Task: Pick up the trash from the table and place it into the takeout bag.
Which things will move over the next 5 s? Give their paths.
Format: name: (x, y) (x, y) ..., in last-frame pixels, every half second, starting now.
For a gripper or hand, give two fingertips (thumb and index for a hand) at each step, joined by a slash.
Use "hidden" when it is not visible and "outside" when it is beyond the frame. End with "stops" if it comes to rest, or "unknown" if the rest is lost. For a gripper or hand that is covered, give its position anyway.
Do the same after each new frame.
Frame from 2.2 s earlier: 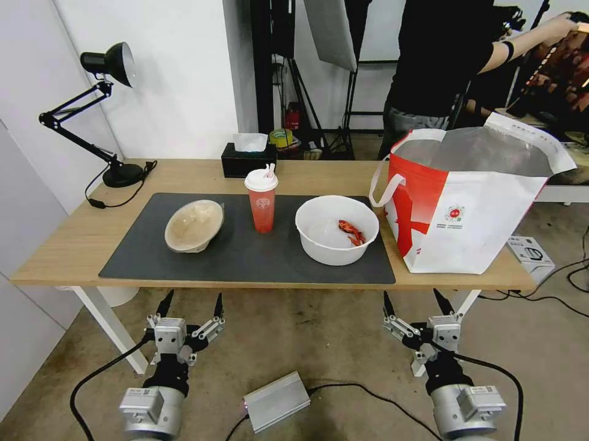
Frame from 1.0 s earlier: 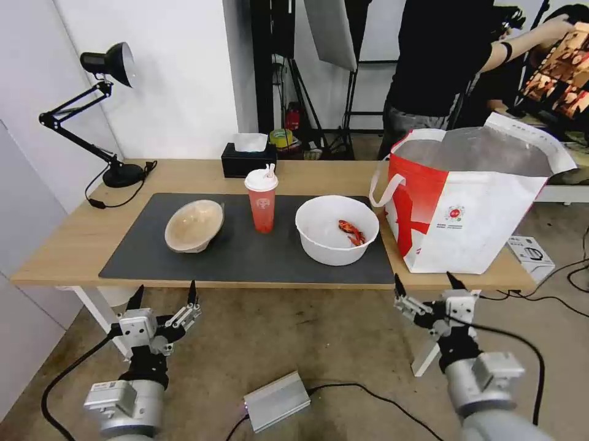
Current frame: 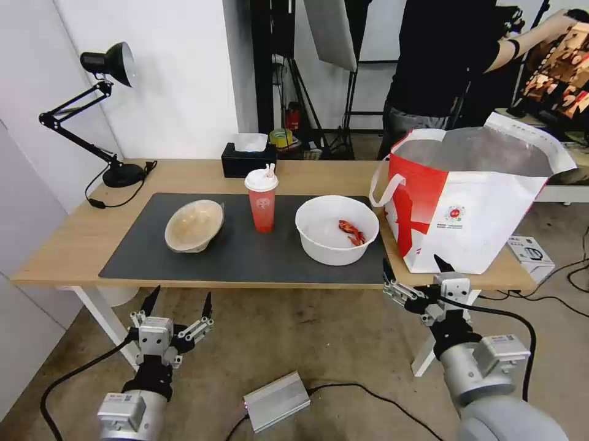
person's right hand: (568, 11)/(578, 21) (569, 4)/(580, 13) (574, 1)/(583, 8) (580, 1)/(586, 6) outside outside outside outside outside outside outside
robot's left gripper: (157, 290)/(211, 295) (152, 292)/(206, 296) (146, 293)/(201, 295) (143, 292)/(198, 293) (144, 292)/(199, 293) (144, 293)/(198, 294) stops
robot's right gripper: (438, 260)/(386, 263) (417, 228)/(367, 239) (380, 202)/(338, 230) (362, 203)/(332, 235) (373, 212)/(350, 246) (364, 214)/(343, 245) (346, 210)/(324, 238) (334, 215)/(312, 241) (329, 220)/(306, 245) stops

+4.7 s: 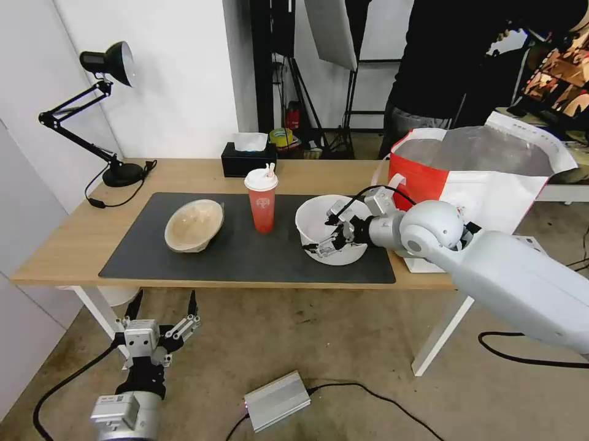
robot's right gripper: (327, 223)/(305, 247) (330, 225)/(308, 249) (334, 226)/(312, 249) (338, 225)/(315, 248) (337, 225)/(314, 248) (326, 228)/(307, 247) (321, 232)/(304, 250) (313, 240)/(306, 246) (310, 245)/(309, 245) stops

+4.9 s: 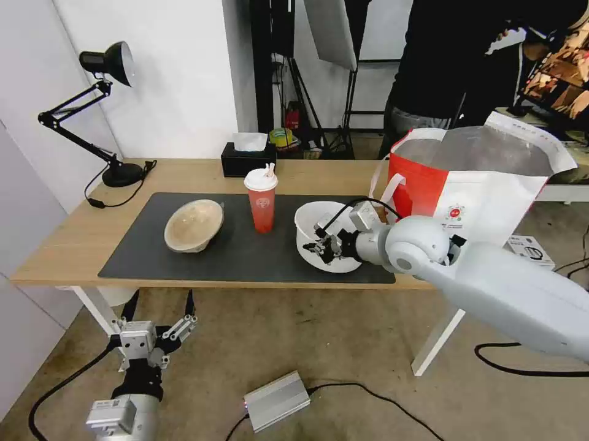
white plastic bowl: (337, 236) (328, 230) (320, 225) (315, 210) (329, 170) (365, 130) (401, 106) (426, 109) (440, 115) (457, 122) (473, 128)
robot's right gripper: (305, 247)/(305, 247) (305, 246)/(305, 246) (293, 246)/(293, 246) (284, 229)/(284, 229) (297, 191)/(297, 192) (333, 137)/(333, 137) (367, 116)/(367, 116) (390, 122)/(389, 122) (400, 129)/(399, 129) (417, 130)/(417, 130) (434, 139)/(434, 139)

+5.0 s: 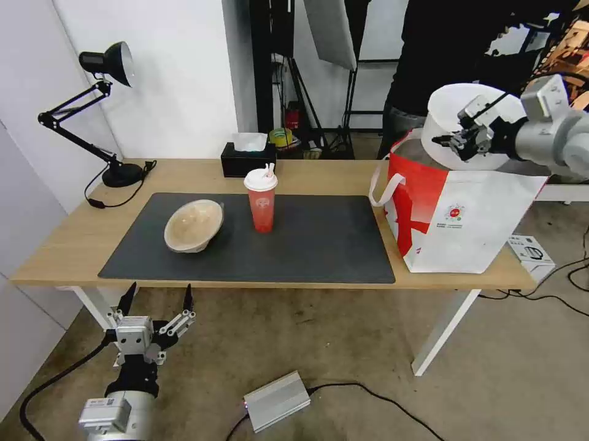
white plastic bowl: (473, 128) (474, 133) (473, 139) (470, 147) hidden hidden hidden hidden hidden hidden hidden
robot's left gripper: (133, 287)/(190, 287) (134, 286)/(191, 286) (134, 286)/(191, 287) (136, 287)/(192, 287) (137, 287)/(193, 287) (137, 287)/(193, 287) (136, 287)/(192, 287) (134, 287)/(191, 287) (133, 288)/(190, 287) (123, 294)/(181, 291) (122, 296)/(180, 293)
robot's right gripper: (434, 139)/(434, 139) (440, 147)/(439, 147) (434, 149)/(434, 149) (433, 160)/(432, 160) (442, 153)/(429, 166) (455, 139)/(425, 168) (445, 95)/(408, 124) (437, 49)/(386, 78) (454, 59)/(395, 86) (482, 98)/(420, 119) (487, 147)/(424, 161)

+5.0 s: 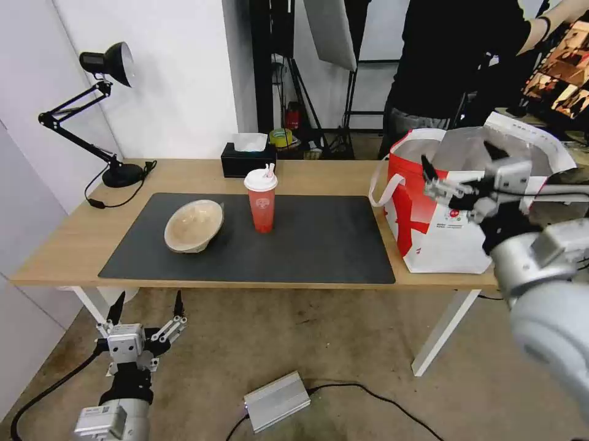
person's right hand: (583, 0)/(588, 6) (578, 8)/(586, 15) (574, 15)/(583, 25) (570, 22)/(581, 33) (566, 28)/(576, 39) (563, 33)/(571, 44) (561, 33)/(569, 44) (562, 25)/(573, 36) (564, 17)/(576, 28) (570, 11)/(580, 20) (575, 7)/(583, 17)
robot's left gripper: (122, 296)/(180, 293) (125, 297)/(183, 295) (128, 298)/(185, 296) (129, 299)/(186, 297) (130, 301)/(186, 299) (130, 301)/(185, 298) (130, 301)/(186, 298) (130, 301)/(186, 298) (134, 297)/(189, 295) (142, 294)/(196, 294) (137, 295)/(192, 294)
robot's right gripper: (487, 147)/(424, 161) (490, 196)/(428, 202) (485, 222)/(425, 225) (440, 260)/(391, 262) (438, 283)/(391, 285) (443, 293)/(396, 294) (444, 300)/(397, 299) (441, 298)/(394, 298) (407, 245)/(360, 254) (374, 219)/(332, 232) (329, 207)/(293, 223)

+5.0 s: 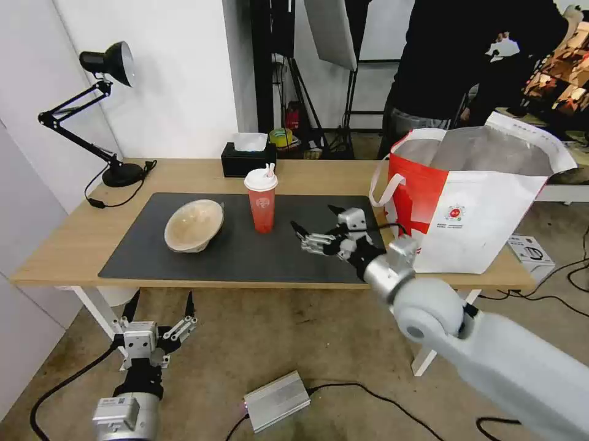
person's right hand: (575, 7)/(583, 17) (576, 9)/(583, 19) (578, 10)/(584, 20) (581, 12)/(587, 21) (583, 14)/(588, 23) (583, 18)/(588, 26) stops
robot's right gripper: (329, 207)/(293, 223) (299, 206)/(264, 222) (287, 209)/(253, 223) (295, 204)/(262, 213) (296, 202)/(264, 208) (291, 203)/(260, 207) (293, 203)/(263, 208) (288, 203)/(258, 207) (283, 203)/(252, 208) (282, 204)/(253, 209) (273, 203)/(243, 208)

